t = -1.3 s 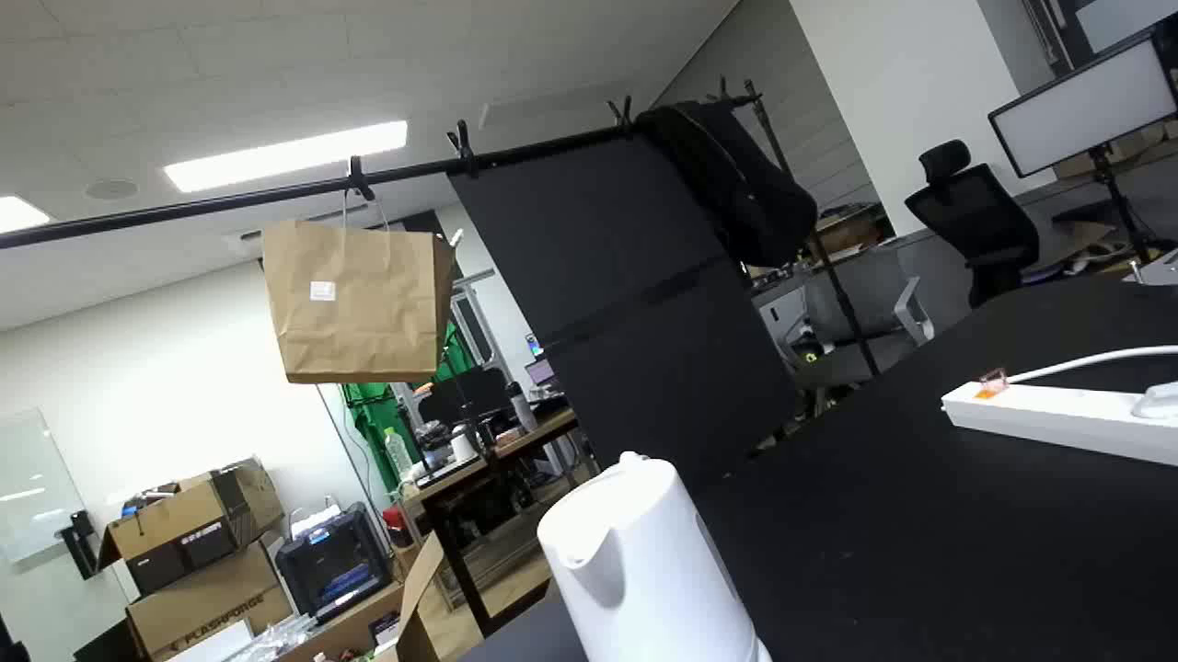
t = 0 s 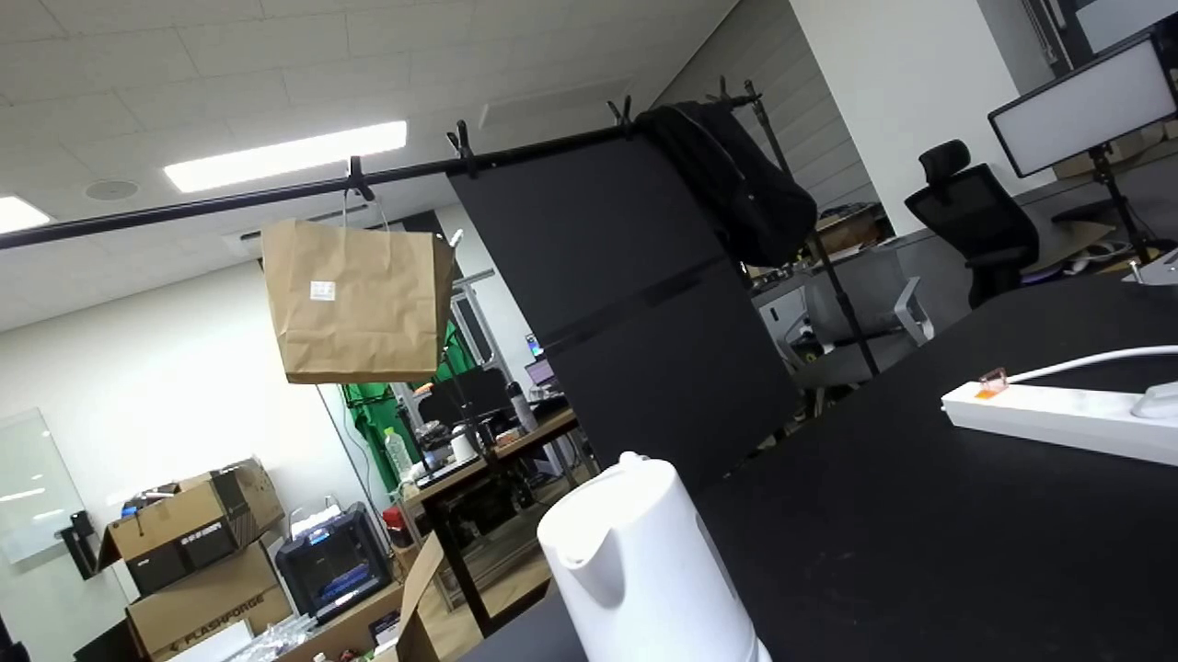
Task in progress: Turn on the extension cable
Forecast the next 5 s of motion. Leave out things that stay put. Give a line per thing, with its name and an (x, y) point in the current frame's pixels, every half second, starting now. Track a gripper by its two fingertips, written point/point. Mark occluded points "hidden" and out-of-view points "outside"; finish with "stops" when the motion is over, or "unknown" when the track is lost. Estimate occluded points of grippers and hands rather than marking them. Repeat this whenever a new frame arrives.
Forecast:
gripper: outside (1145, 33)/(1053, 83) (1099, 40)/(1011, 88) (1096, 41)/(1009, 88) (1005, 78)/(937, 117) (919, 176)/(888, 192) (883, 249)/(883, 249) (884, 247)/(884, 247) (928, 291)/(927, 291) (958, 344)/(957, 344) (984, 371)/(984, 372)

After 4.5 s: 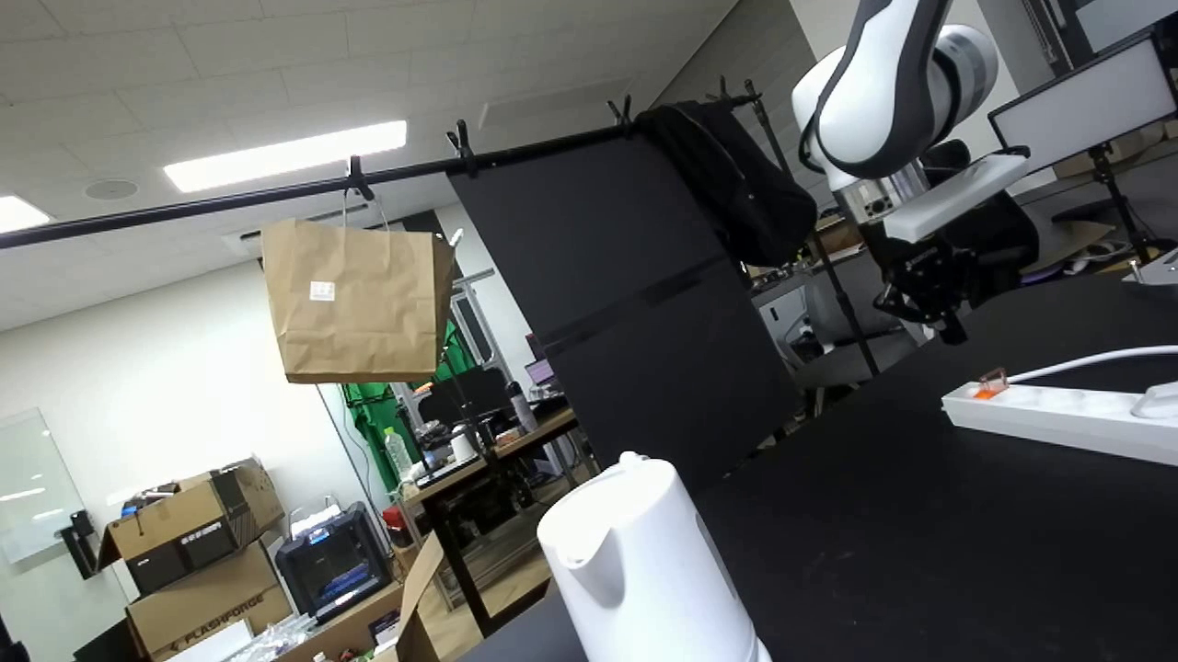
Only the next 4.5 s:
gripper: (956, 341)/(955, 341) (984, 370)/(983, 371) (983, 384)/(983, 384) (985, 394)/(984, 395) (997, 384)/(996, 384) (1014, 379)/(1013, 379) (1008, 377)/(1007, 377) (902, 299)/(895, 301) (893, 242)/(858, 260) (912, 223)/(858, 256)

